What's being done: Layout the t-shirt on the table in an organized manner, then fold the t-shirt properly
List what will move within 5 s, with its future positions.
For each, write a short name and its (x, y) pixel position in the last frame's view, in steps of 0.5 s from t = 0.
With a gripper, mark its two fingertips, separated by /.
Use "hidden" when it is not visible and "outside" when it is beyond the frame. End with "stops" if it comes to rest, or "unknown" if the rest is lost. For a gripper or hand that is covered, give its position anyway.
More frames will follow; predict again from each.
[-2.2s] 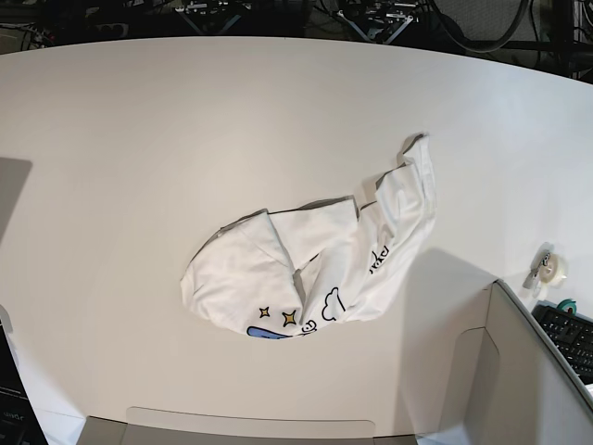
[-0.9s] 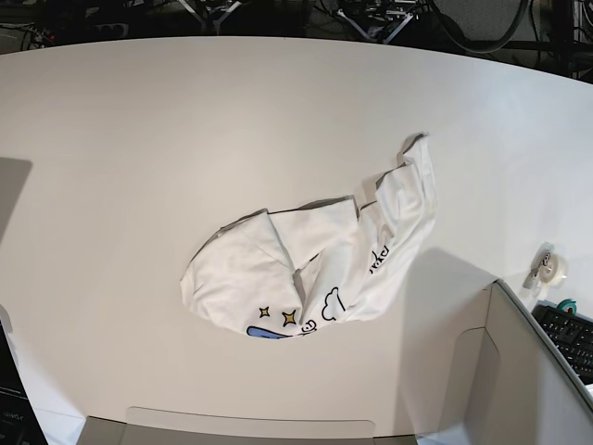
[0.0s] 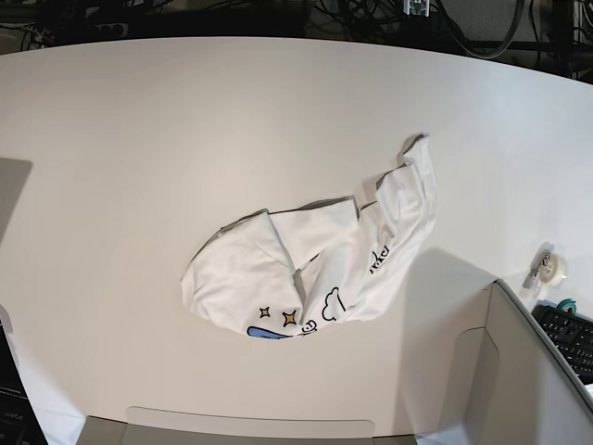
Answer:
white printed t-shirt: (311, 257) (311, 257) (311, 257) (311, 257) (311, 257) (311, 257) (311, 257) (312, 257) (313, 257) (315, 252) (308, 225)
robot's left gripper: (404, 2)/(404, 2) (405, 33)/(405, 33) (405, 85)/(404, 85) (413, 104)/(405, 101) (415, 109)/(407, 106) (416, 111)/(409, 108) (417, 111)/(409, 108) (417, 112)/(409, 109) (417, 113)/(409, 110) (417, 113)/(409, 110) (439, 140)/(432, 138)
robot's right gripper: outside (123, 57)/(123, 57) (168, 202)/(164, 201) (218, 237)/(206, 228) (227, 251)/(219, 240) (219, 250)/(212, 237) (209, 254)/(204, 239) (226, 255)/(219, 241) (224, 256)/(221, 250) (236, 274)/(235, 272) (193, 193)/(192, 192)

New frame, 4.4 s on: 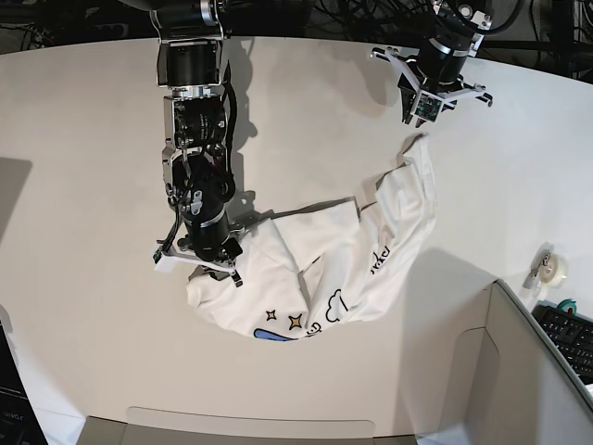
white printed t-shirt: (317, 258) (309, 230) (301, 203) (301, 184) (301, 189) (298, 186) (295, 183) (292, 180) (292, 180) (292, 180) (284, 182)
robot's left gripper: (417, 113)/(410, 110) (433, 129)/(426, 126) (441, 179)/(434, 175) (447, 196)/(440, 193) (458, 196)/(451, 193) (403, 168)/(397, 164) (352, 111)/(347, 105) (344, 90)/(344, 90) (347, 90)/(344, 86) (349, 91)/(343, 84) (348, 85)/(348, 84)
robot's right gripper: (234, 272)/(233, 271) (198, 212)/(197, 211) (220, 100)/(219, 99) (228, 67)/(227, 66) (253, 105)/(239, 94) (305, 154)/(290, 147) (239, 195)/(222, 184) (220, 188)/(201, 176) (210, 195)/(192, 182) (241, 207)/(222, 196) (225, 208)/(223, 208)

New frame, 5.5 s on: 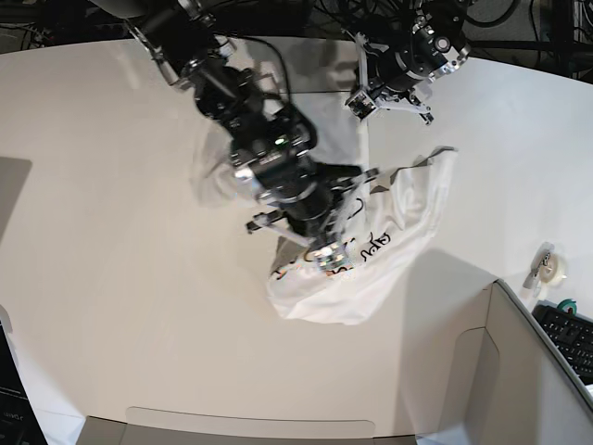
white printed t-shirt: (318, 196) (347, 199) stops
robot's right gripper: (346, 209)/(343, 211) (371, 166)/(364, 173) (383, 164)/(363, 181) (344, 233)/(314, 240) (249, 234)/(229, 225) (289, 231)/(269, 226) (300, 242)/(280, 239) (330, 234)/(311, 233) (329, 307)/(328, 307) (266, 330)/(265, 330) (286, 256)/(258, 250)

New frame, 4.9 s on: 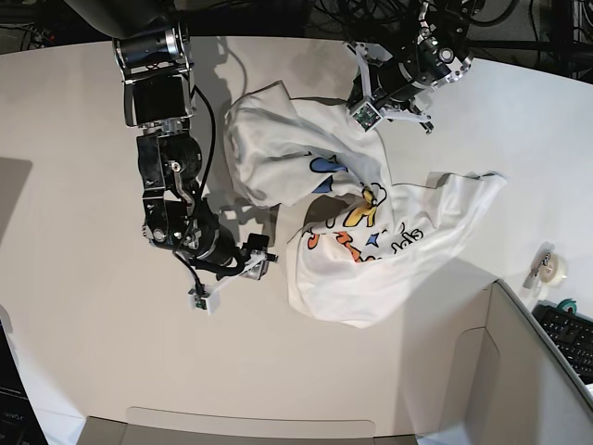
white printed t-shirt: (348, 203) (348, 203) (347, 205) (329, 221) (279, 245) (274, 250) (270, 256) (268, 258) (268, 258) (272, 256) (279, 252)
robot's left gripper: (363, 92)/(359, 89) (363, 92)/(359, 89) (363, 92)/(359, 88) (362, 92)/(359, 88) (388, 74)/(384, 70) (390, 76)/(387, 71) (381, 101)/(375, 95) (317, 96)/(311, 87) (267, 127)/(262, 115) (272, 91)/(270, 78) (283, 80)/(283, 65)
robot's right gripper: (276, 256)/(247, 249) (312, 254)/(285, 248) (297, 250)/(296, 250) (262, 334)/(261, 334) (207, 378)/(206, 378) (205, 336)/(189, 340) (183, 315)/(150, 316) (157, 207)/(129, 204) (172, 191)/(146, 187) (220, 205)/(196, 199) (253, 183)/(228, 178)

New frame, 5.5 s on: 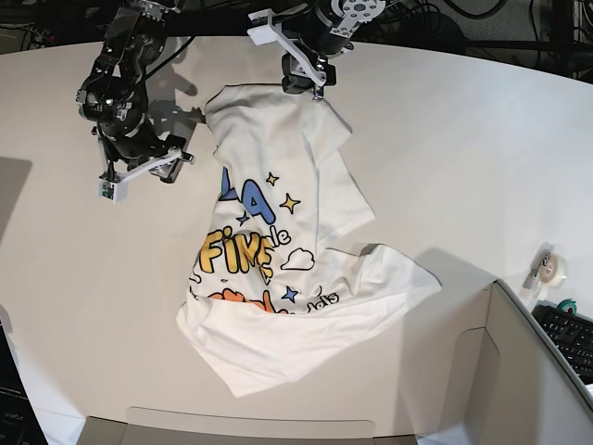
robot's left gripper: (284, 70)/(285, 55) (285, 70)/(287, 56) (280, 86)/(282, 72) (280, 81)/(280, 81) (281, 114)/(281, 114) (303, 76)/(303, 63) (317, 84)/(314, 70) (313, 96)/(308, 80) (294, 100)/(291, 84) (286, 107)/(286, 106) (277, 121)/(276, 119)
robot's right gripper: (177, 168)/(153, 159) (177, 169)/(153, 160) (179, 164)/(154, 156) (178, 164)/(153, 155) (171, 168)/(145, 160) (165, 163)/(139, 156) (190, 171)/(162, 166) (189, 166)/(162, 161) stops

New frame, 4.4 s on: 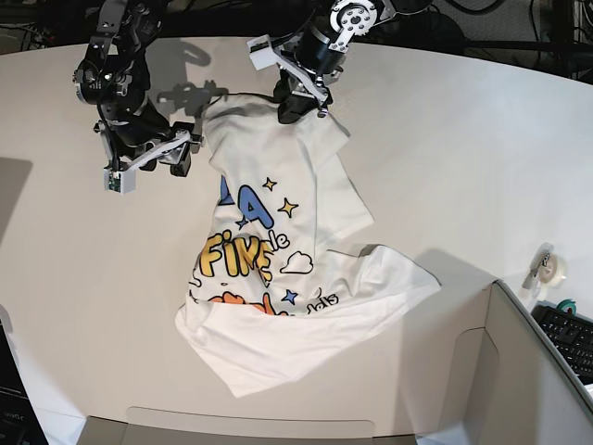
white printed t-shirt: (285, 252) (284, 253) (287, 272) (295, 307) (338, 342) (327, 354) (336, 339) (394, 325) (385, 298) (331, 262) (293, 233)
robot's left gripper: (288, 110)/(286, 100) (282, 128)/(282, 126) (292, 199)/(291, 198) (306, 309)/(305, 307) outside outside (441, 430)/(440, 429) outside (304, 387)/(303, 385) (206, 188)/(206, 187) (275, 221)/(274, 219)
robot's right gripper: (190, 162)/(163, 157) (190, 163)/(163, 158) (190, 161)/(164, 156) (203, 160)/(177, 155) (204, 184)/(178, 179) (200, 176)/(174, 170) (196, 170)/(170, 165) (198, 170)/(172, 165) (193, 166)/(167, 162) (174, 163)/(148, 159) (161, 171)/(136, 165)

